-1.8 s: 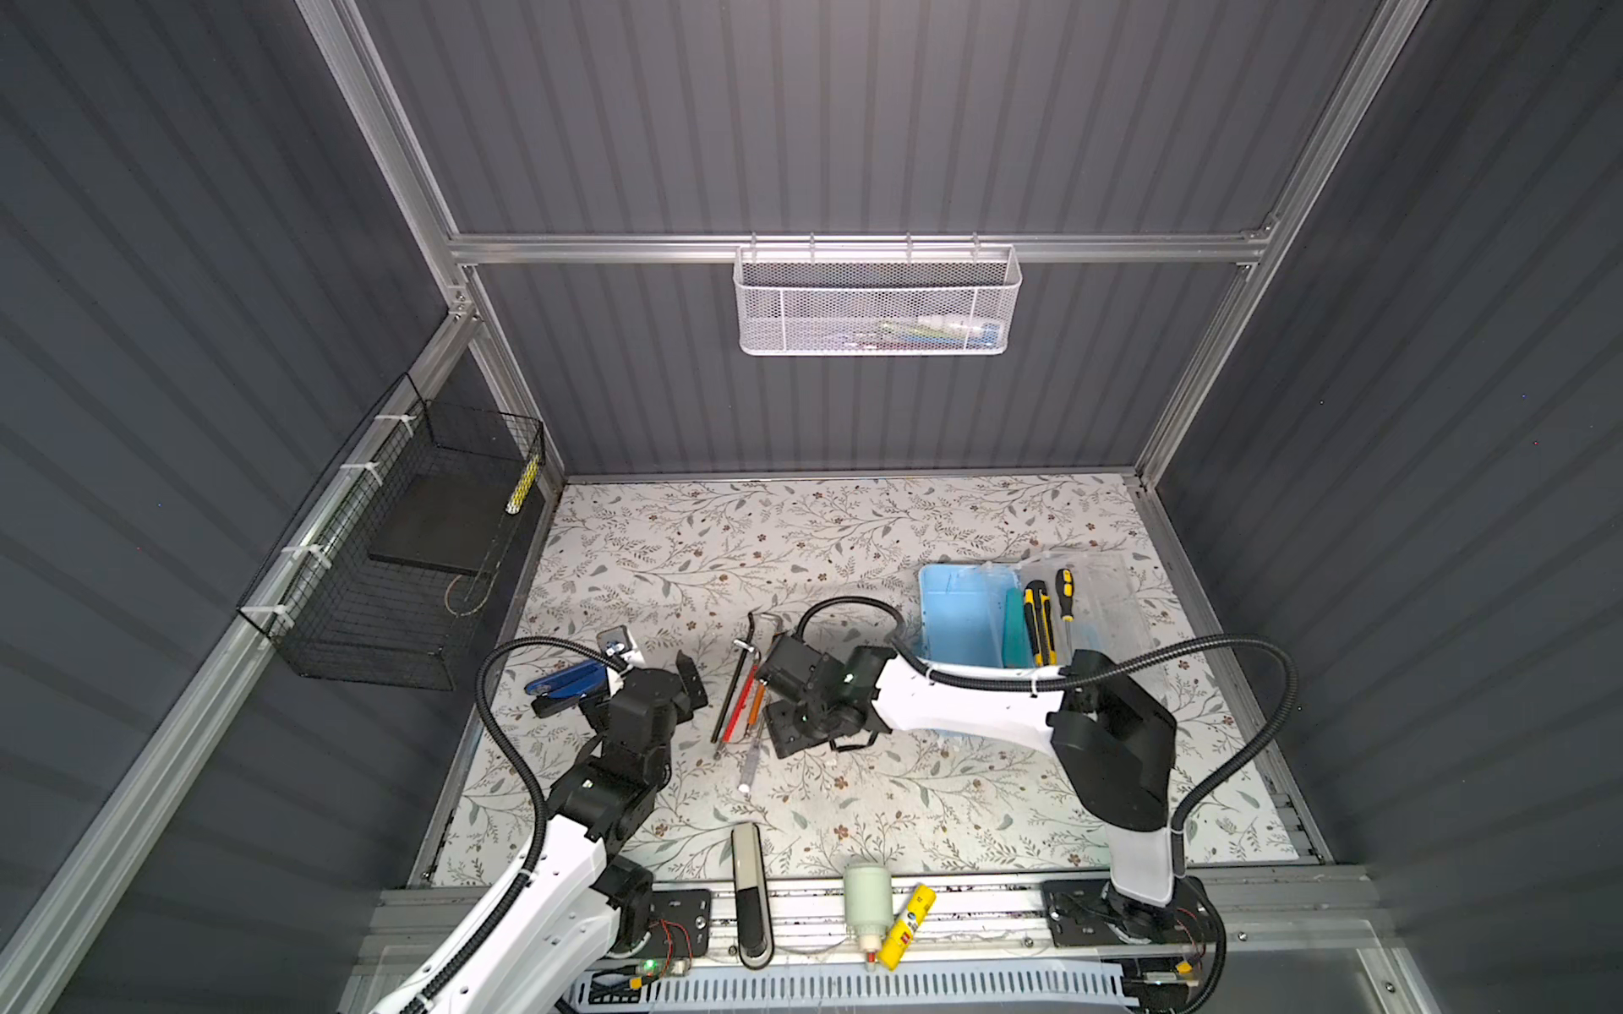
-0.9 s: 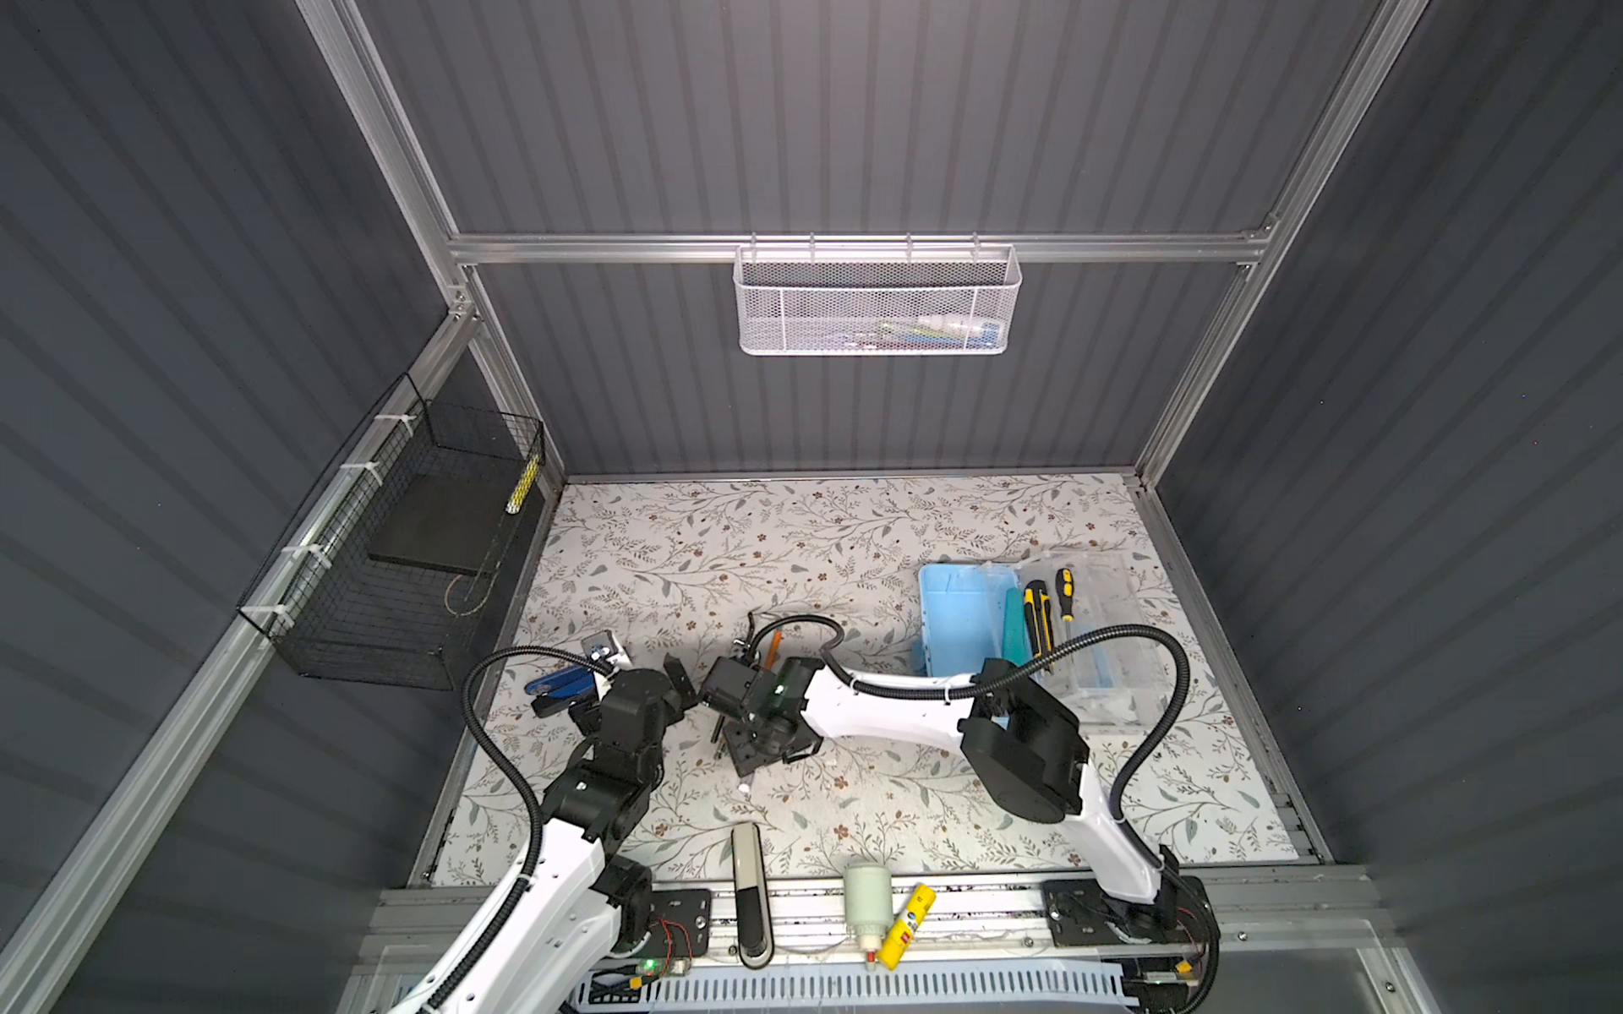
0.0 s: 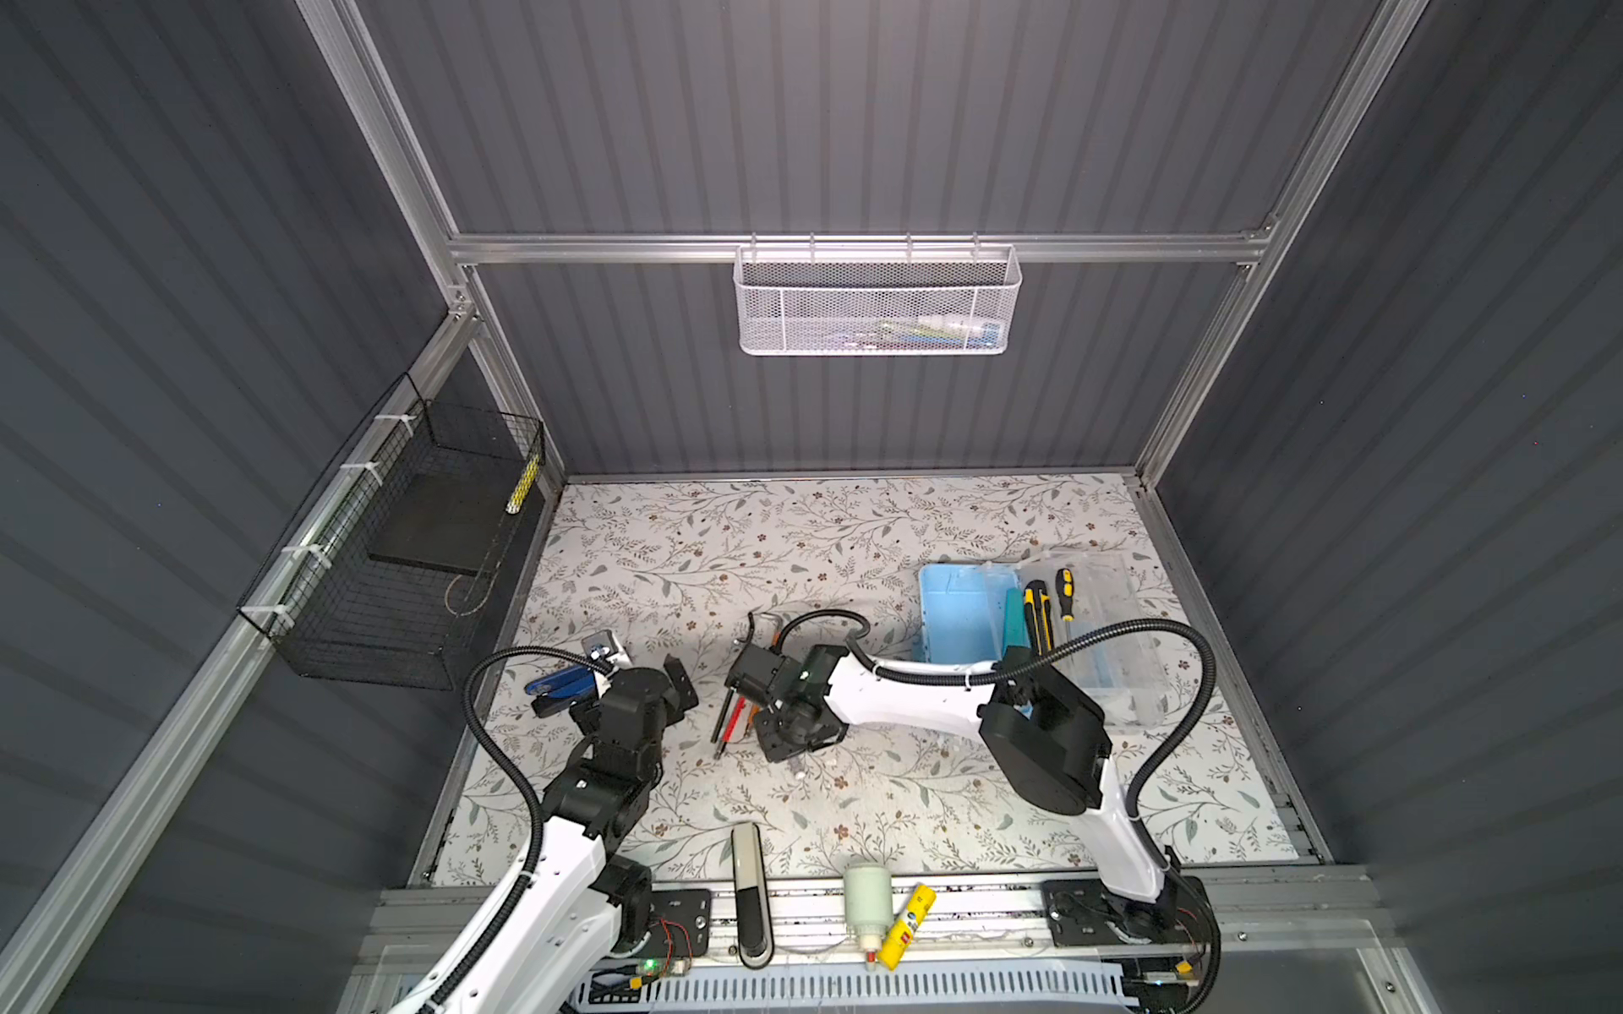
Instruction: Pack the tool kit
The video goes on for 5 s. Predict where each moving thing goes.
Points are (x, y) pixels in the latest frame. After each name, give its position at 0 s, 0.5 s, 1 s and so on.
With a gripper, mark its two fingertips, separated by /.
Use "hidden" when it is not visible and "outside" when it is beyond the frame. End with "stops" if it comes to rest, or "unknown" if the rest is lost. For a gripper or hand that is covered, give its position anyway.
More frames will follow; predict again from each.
robot's right gripper: (778, 742)/(787, 739) (834, 702)/(843, 700) (1035, 603)/(1045, 604) (1086, 614)/(1097, 615) (1079, 616)/(1088, 615) (1058, 595)/(1090, 594) (846, 607)/(872, 600) (760, 645)/(785, 638) (763, 652)/(787, 645) (762, 652)/(782, 645) (783, 655)/(793, 650)

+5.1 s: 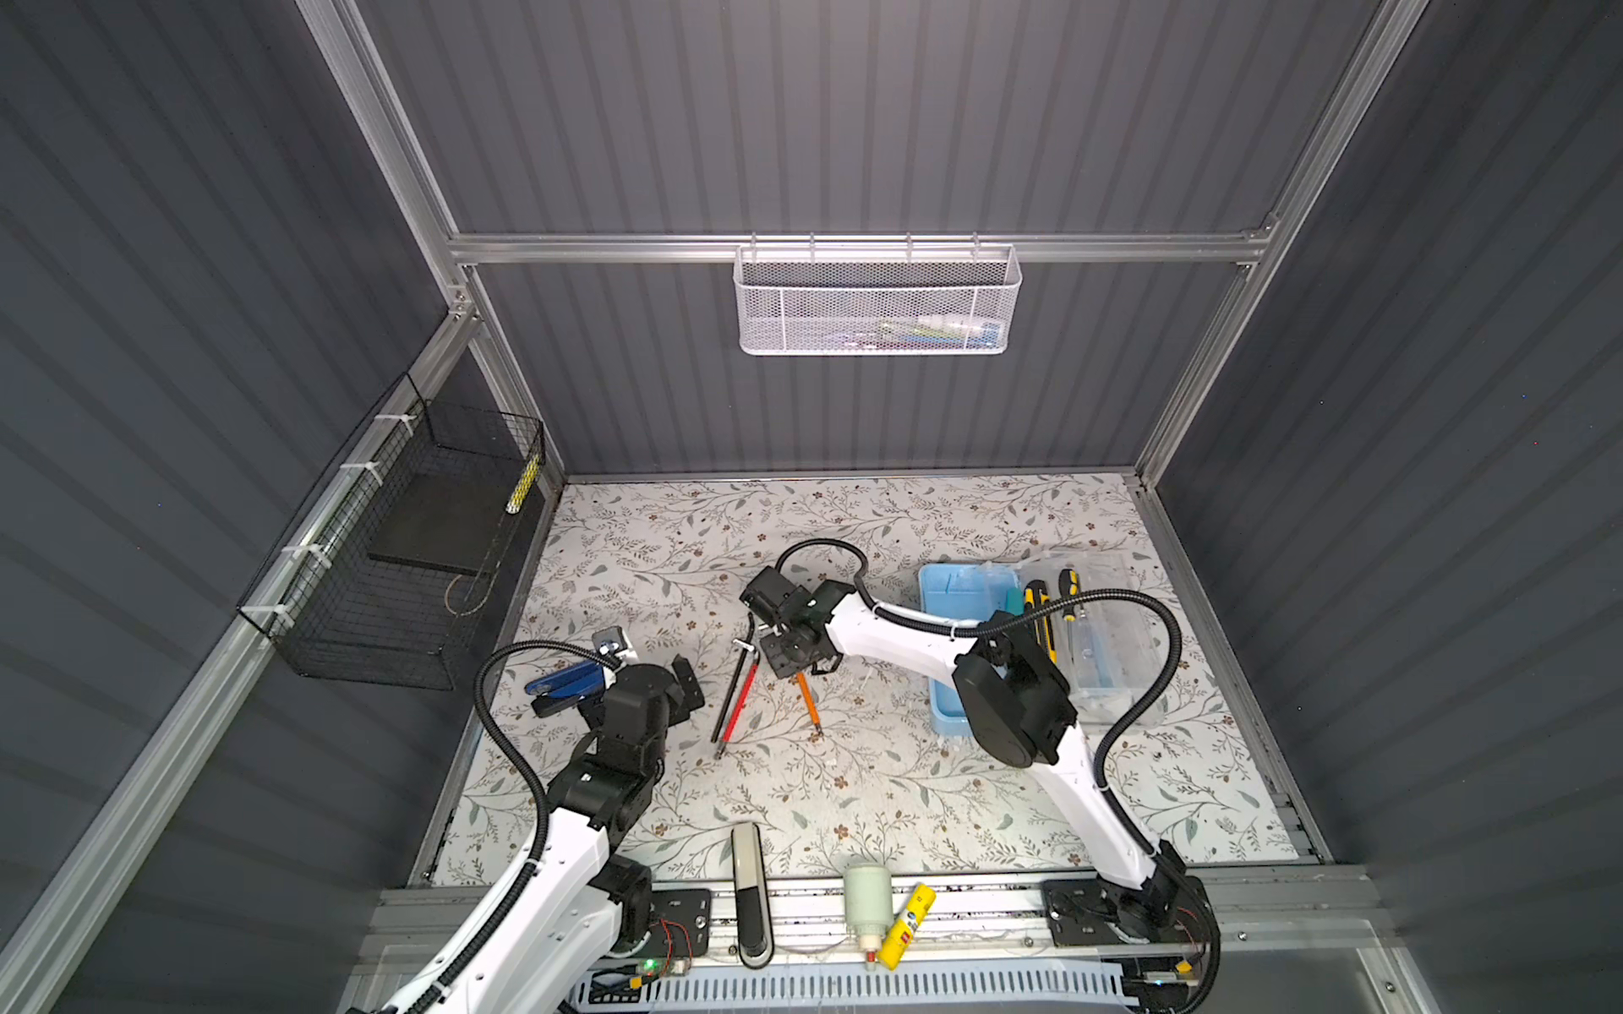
orange hex key: (801, 682) (820, 676) (870, 654) (966, 654) (961, 657) stops
robot's right gripper: (786, 655)/(795, 650) (800, 650)/(805, 649) (857, 616)/(862, 615) (959, 613)/(965, 613) (955, 619)/(960, 619) (947, 621)/(952, 621) (937, 600)/(961, 599) (784, 624)/(812, 618) (743, 665)/(770, 656) (743, 675)/(771, 665) (761, 680)/(786, 669)

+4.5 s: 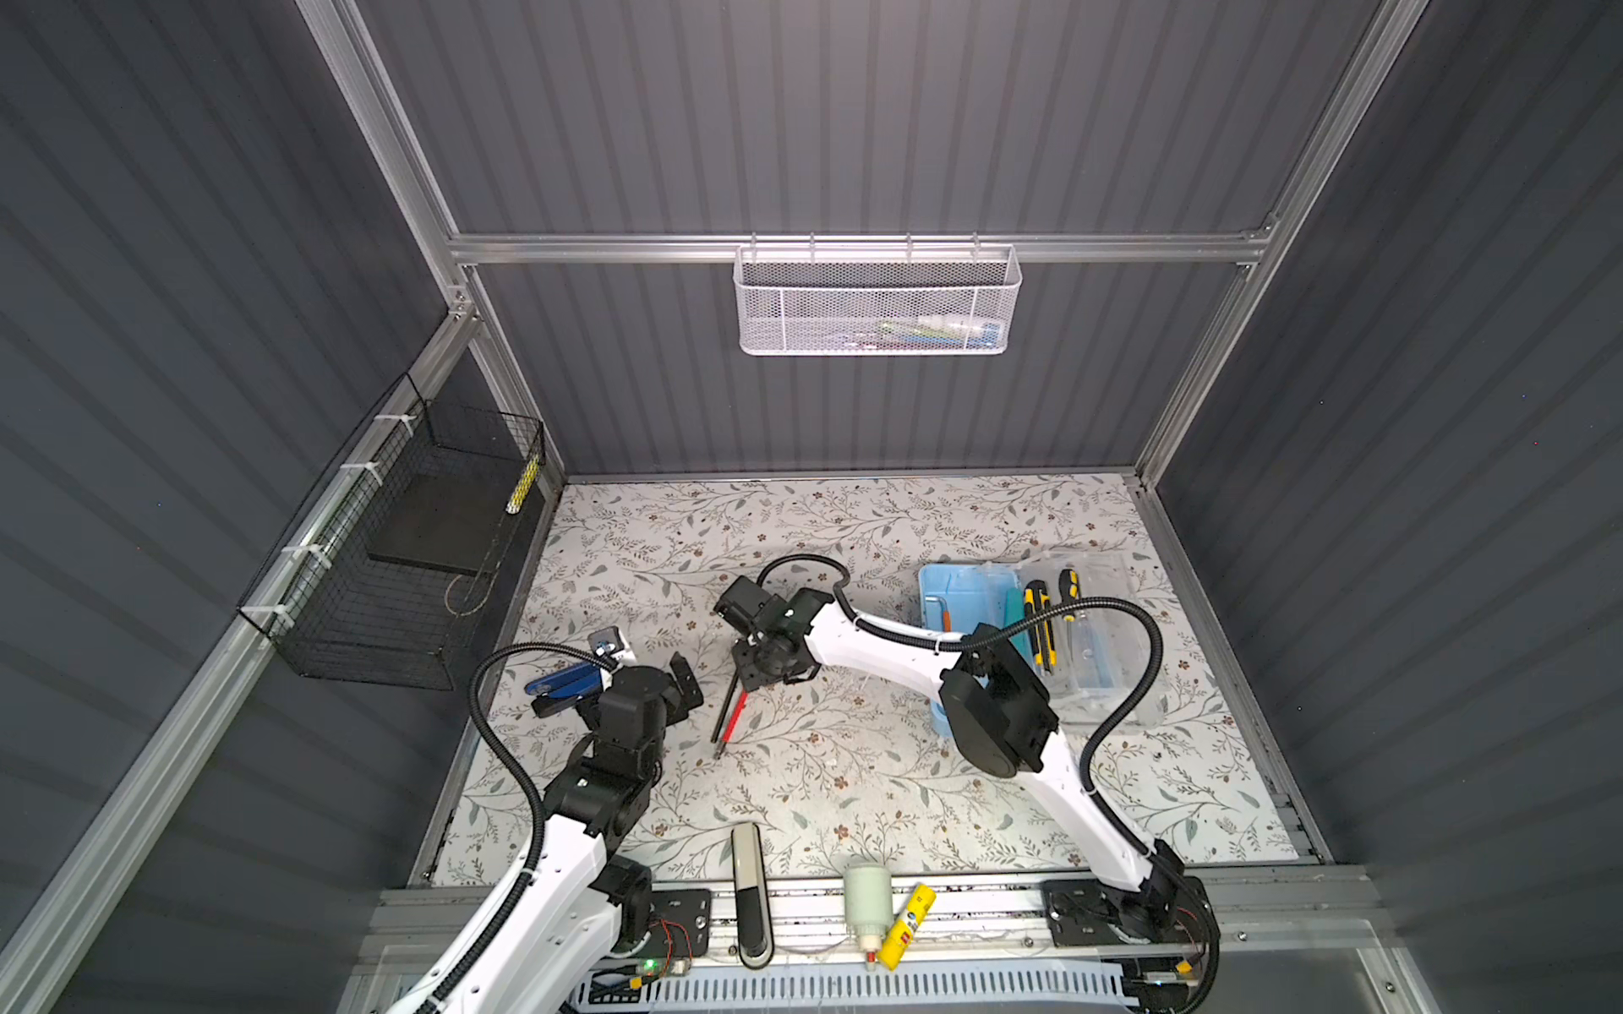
red hex key: (740, 700) (746, 701) (751, 703) (756, 705) (757, 707) (760, 708) (777, 707) (795, 702) (800, 700) (837, 685) (915, 654)
robot's right gripper: (743, 675)/(771, 665) (761, 680)/(786, 669) (782, 657)/(809, 648) (731, 719)/(770, 705) (735, 717)/(775, 706) (733, 718)/(774, 705) (792, 740)/(831, 720) (776, 710)/(808, 694) (789, 689)/(801, 684) (800, 682)/(805, 680) (888, 619)/(893, 618)

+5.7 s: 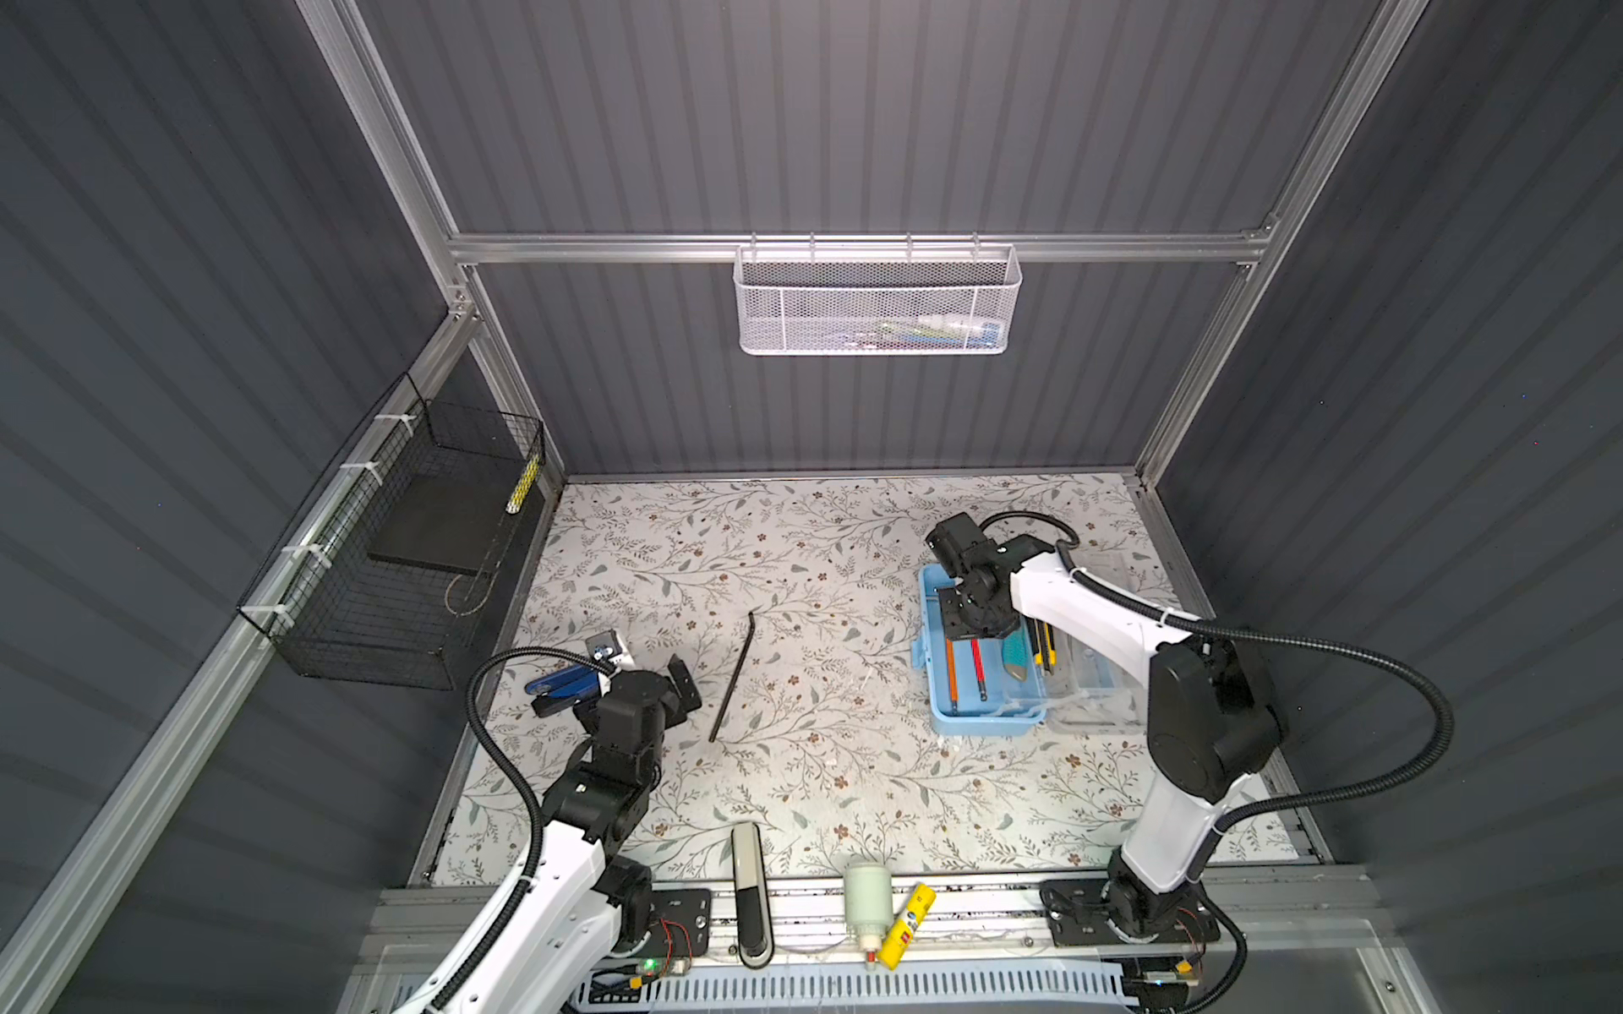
black hex key: (733, 677) (733, 677) (733, 677) (733, 677) (733, 677) (733, 677) (737, 678) (757, 681) (764, 677) (771, 673) (777, 674)
robot's right gripper: (967, 624)/(972, 623) (960, 629)/(965, 628) (960, 633)/(965, 633) (958, 630)/(969, 629) (863, 592)/(888, 588) (741, 674)/(774, 664) (719, 686)/(754, 675) (774, 708)/(805, 691) (773, 671)/(804, 657) (760, 683)/(786, 665) (762, 670)/(778, 659)

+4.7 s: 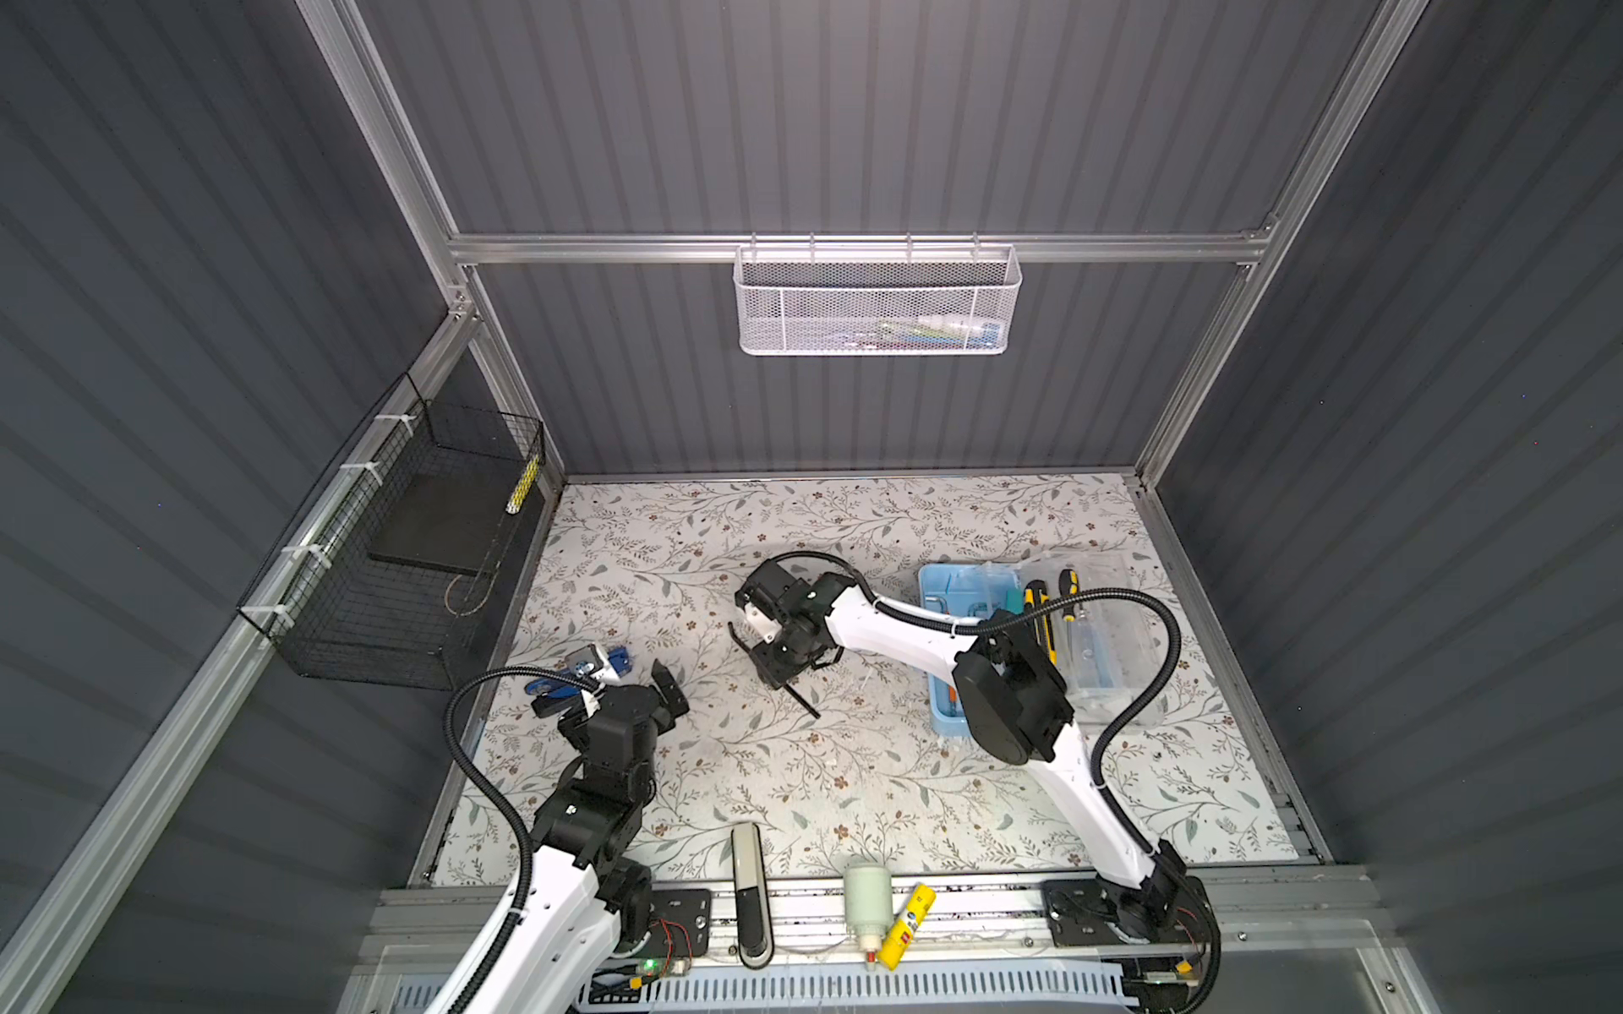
black hex key: (774, 672) (780, 675) (786, 678) (816, 663) (895, 634) (954, 638) stops
robot's left gripper: (592, 696)/(658, 665) (592, 696)/(657, 664) (592, 696)/(657, 664) (592, 696)/(657, 665) (592, 696)/(658, 665) (592, 696)/(658, 665) (593, 697)/(659, 666) (597, 694)/(663, 665) (682, 627)/(744, 616) (860, 587)/(920, 598) (885, 616)/(939, 631)
robot's right gripper: (761, 677)/(782, 661) (763, 666)/(774, 660) (768, 666)/(771, 664) (796, 651)/(799, 650) (885, 607)/(888, 606) (959, 620)/(962, 620) (962, 645)/(965, 645) (951, 631)/(962, 630) (965, 580)/(996, 580) (1090, 599)/(1129, 614) (1111, 616)/(1153, 635)

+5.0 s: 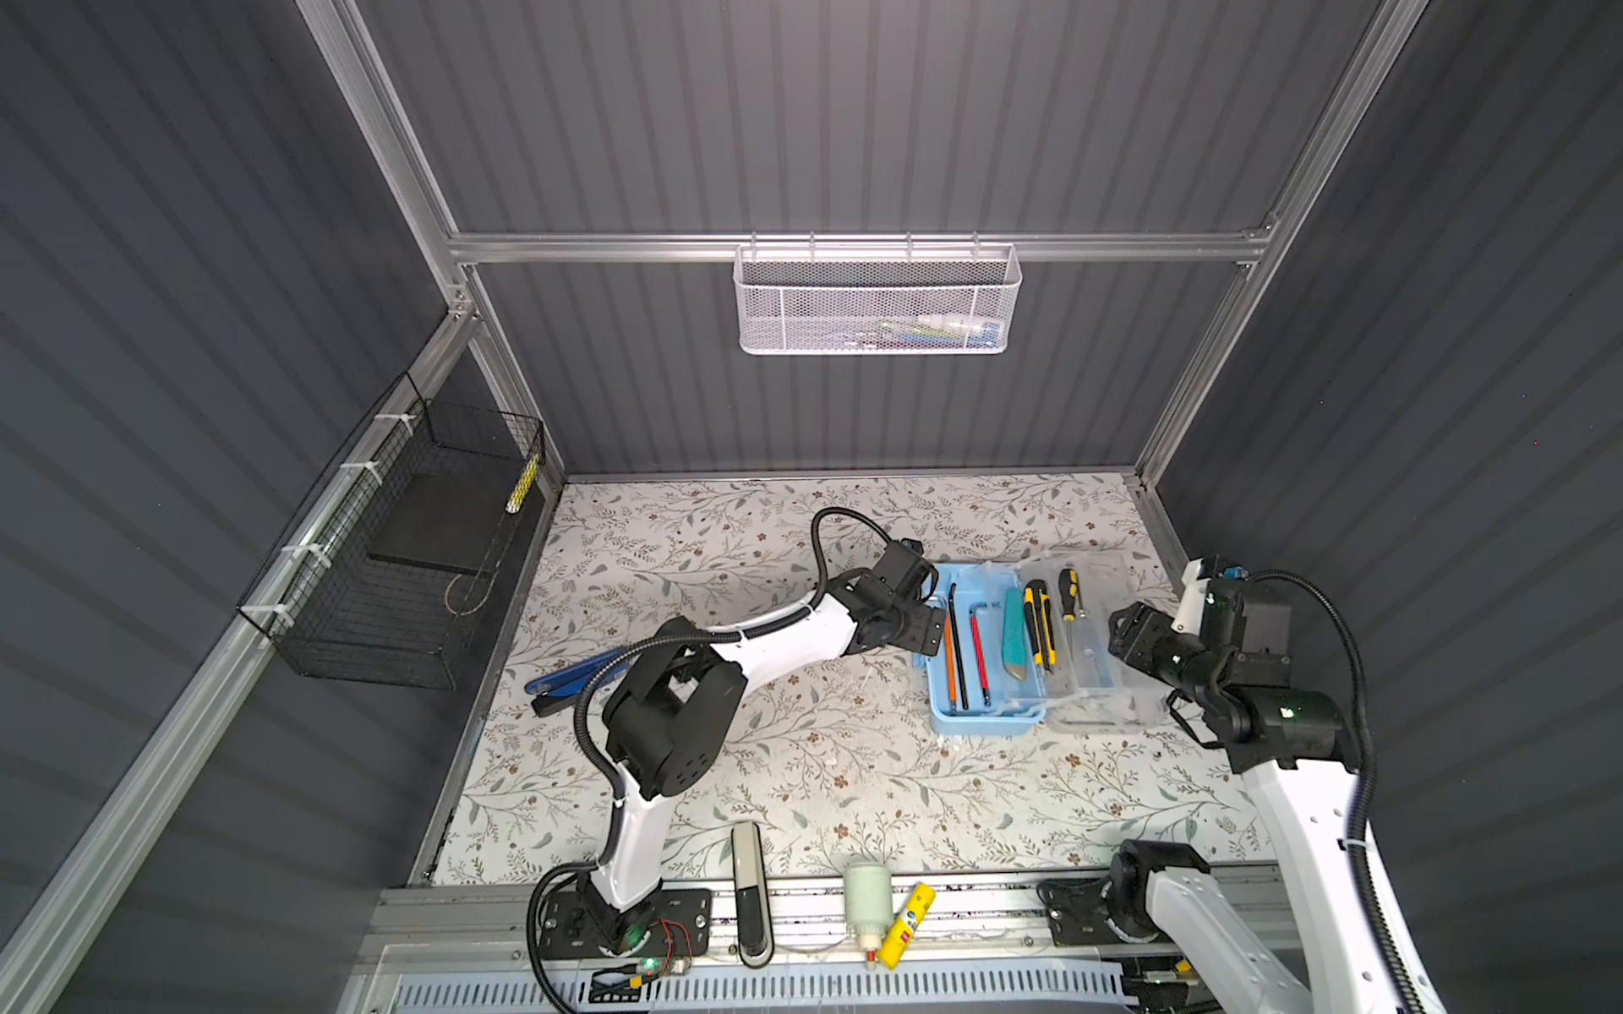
small clear-handled screwdriver: (1068, 639) (1052, 641) (1024, 646) (995, 651) (966, 657) (966, 657) (966, 657) (928, 639) (901, 639) (885, 639) hidden
orange hex key: (951, 657) (933, 657) (907, 658) (881, 660) (855, 662) (855, 662) (855, 662) (855, 662) (859, 665) (862, 667) hidden
red hex key: (979, 657) (966, 659) (939, 662) (912, 664) (885, 667) (885, 667) (885, 667) (885, 667) hidden hidden hidden
black hex key: (959, 646) (941, 649) (915, 651) (890, 652) (865, 654) (865, 654) (865, 654) (865, 654) (870, 659) (872, 662) hidden
blue toolbox with clear lid: (1035, 644) (1022, 646) (992, 651) (961, 657) (931, 662) (931, 662) (931, 662) (931, 654) (918, 656) (902, 660) (890, 664)
robot's left gripper: (885, 616)/(939, 631) (862, 625)/(912, 640) (782, 633)/(833, 642) (762, 604)/(763, 604) (797, 642)/(798, 642) (821, 645)/(823, 645) (827, 650)/(828, 650) (828, 650)/(829, 650) (834, 652)/(835, 652) (834, 663)/(835, 663) (815, 665)/(816, 665)
robot's right gripper: (1111, 616)/(1153, 635) (1096, 613)/(1136, 631) (1095, 596)/(1129, 611) (1074, 657)/(1083, 664) (1059, 688)/(1059, 689) (1045, 671)/(1045, 672) (1043, 666)/(1043, 666) (1045, 646)/(1045, 646) (1003, 629)/(1004, 629) (916, 601)/(916, 601) (881, 565)/(893, 565)

